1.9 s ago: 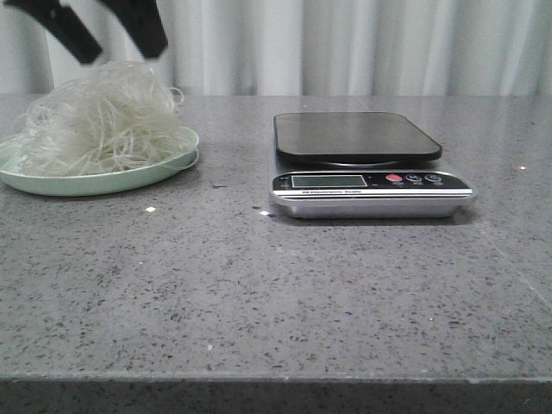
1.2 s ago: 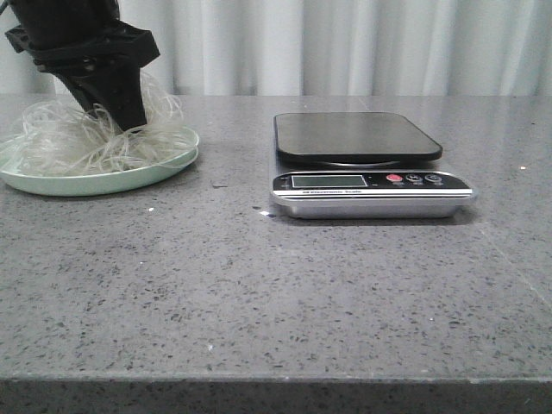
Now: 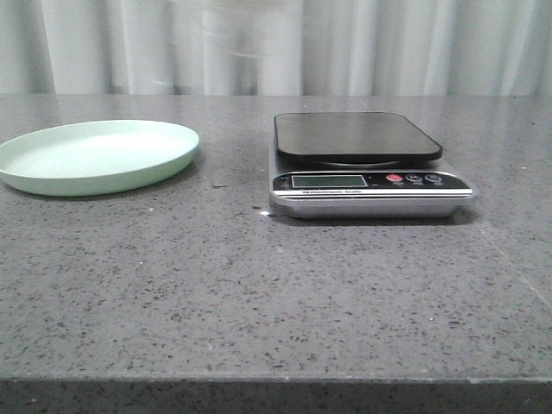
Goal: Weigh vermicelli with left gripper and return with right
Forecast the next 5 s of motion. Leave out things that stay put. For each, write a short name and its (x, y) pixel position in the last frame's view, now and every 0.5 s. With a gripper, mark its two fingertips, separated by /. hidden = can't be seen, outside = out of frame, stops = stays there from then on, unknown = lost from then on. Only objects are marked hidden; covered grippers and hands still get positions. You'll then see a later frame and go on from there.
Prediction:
white vermicelli bundle: (246, 13) (334, 70) (369, 98) (373, 100) (376, 97) stops
left gripper: outside (351, 36)/(373, 34) (348, 56)/(370, 54) (345, 72)/(367, 70) outside outside outside outside outside outside outside

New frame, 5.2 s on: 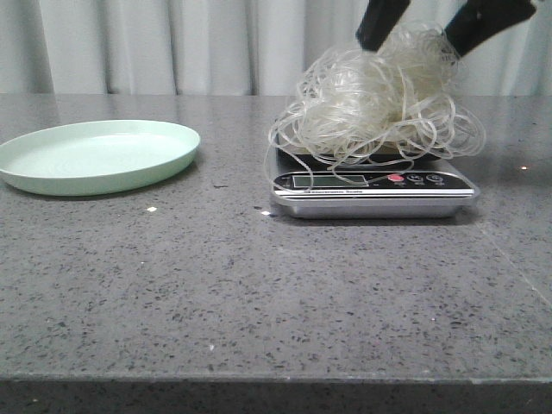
white vermicelli bundle: (378, 99) (373, 107) (367, 95) hidden (115, 107) (98, 117) (108, 114) (112, 118) stops
right gripper: (367, 47)/(448, 52) (385, 80)/(430, 79) (385, 52)/(426, 50) outside (115, 36)/(150, 40) (92, 70)/(126, 71) (71, 41)/(136, 50) outside outside outside outside

